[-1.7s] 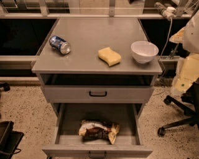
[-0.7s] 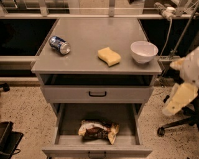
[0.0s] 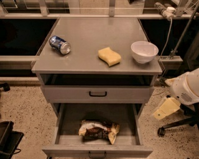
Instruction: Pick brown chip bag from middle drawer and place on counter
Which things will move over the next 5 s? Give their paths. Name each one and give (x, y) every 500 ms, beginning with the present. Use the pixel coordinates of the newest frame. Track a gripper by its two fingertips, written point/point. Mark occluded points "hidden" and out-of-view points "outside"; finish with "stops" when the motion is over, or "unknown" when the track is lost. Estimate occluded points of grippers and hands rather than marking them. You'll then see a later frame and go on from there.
robot gripper: (154, 117)/(165, 81) (140, 126)/(153, 94) (126, 135)/(141, 106) (114, 140)/(131, 113) (107, 136)/(124, 110) (102, 135)/(118, 109) (98, 137)/(114, 111) (91, 138)/(108, 112) (85, 138)/(103, 114) (83, 137)/(98, 116) (84, 132)/(93, 119)

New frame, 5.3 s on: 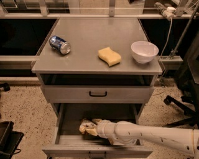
brown chip bag: (99, 130) (98, 130) (101, 127) (106, 122) (113, 113) (119, 103) (119, 97) (114, 77) (107, 68) (101, 58) (96, 52)
robot gripper: (86, 130)/(92, 120) (87, 127)/(90, 123) (92, 122)/(94, 119) (98, 115)/(100, 112) (107, 104)/(108, 101) (112, 94)/(114, 90) (111, 89)/(113, 85) (103, 68)/(104, 64) (97, 57)/(97, 53) (90, 46)/(89, 42) (87, 42)/(86, 37)

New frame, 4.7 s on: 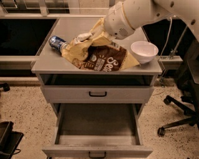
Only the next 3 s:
brown chip bag: (98, 54) (95, 52) (91, 48) (87, 43) (87, 42) (87, 45) (90, 51)
robot gripper: (88, 42)/(87, 38) (86, 41)/(85, 37) (82, 38)/(81, 34) (78, 34)/(76, 30) (77, 33)/(76, 29) (79, 36)/(77, 25) (83, 47)/(79, 11)

